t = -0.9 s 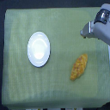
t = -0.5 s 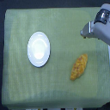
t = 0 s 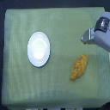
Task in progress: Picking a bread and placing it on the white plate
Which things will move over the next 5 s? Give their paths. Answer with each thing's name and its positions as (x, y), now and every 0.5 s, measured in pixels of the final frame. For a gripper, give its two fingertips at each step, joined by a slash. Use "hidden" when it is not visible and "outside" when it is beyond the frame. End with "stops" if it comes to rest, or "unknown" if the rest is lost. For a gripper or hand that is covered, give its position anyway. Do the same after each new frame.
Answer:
golden bread roll: (79, 67) (79, 67) (79, 67) (79, 67) (79, 67) (79, 67) (79, 67) (79, 66) (79, 64) (78, 59) (70, 47)
gray robot gripper: (85, 43)/(99, 45) (80, 52)/(94, 53) (77, 58)/(90, 59) (75, 62)/(88, 63) (76, 63)/(88, 64) (76, 63)/(89, 64) (77, 63)/(88, 64) (78, 63)/(87, 64) (78, 60)/(86, 61) (77, 54)/(86, 55) (70, 41)/(79, 42)

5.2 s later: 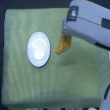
golden bread roll: (65, 40) (44, 40) (41, 42) (39, 45) (38, 45) (40, 43) stops
gray robot gripper: (65, 34)/(74, 35) (42, 34)/(51, 35) (39, 37)/(49, 38) (37, 39)/(46, 40) (34, 41)/(45, 42) (32, 41)/(46, 42) (34, 40)/(48, 41) (44, 36)/(58, 37) (54, 32)/(69, 33) (69, 41)/(84, 42) (81, 52)/(96, 53)

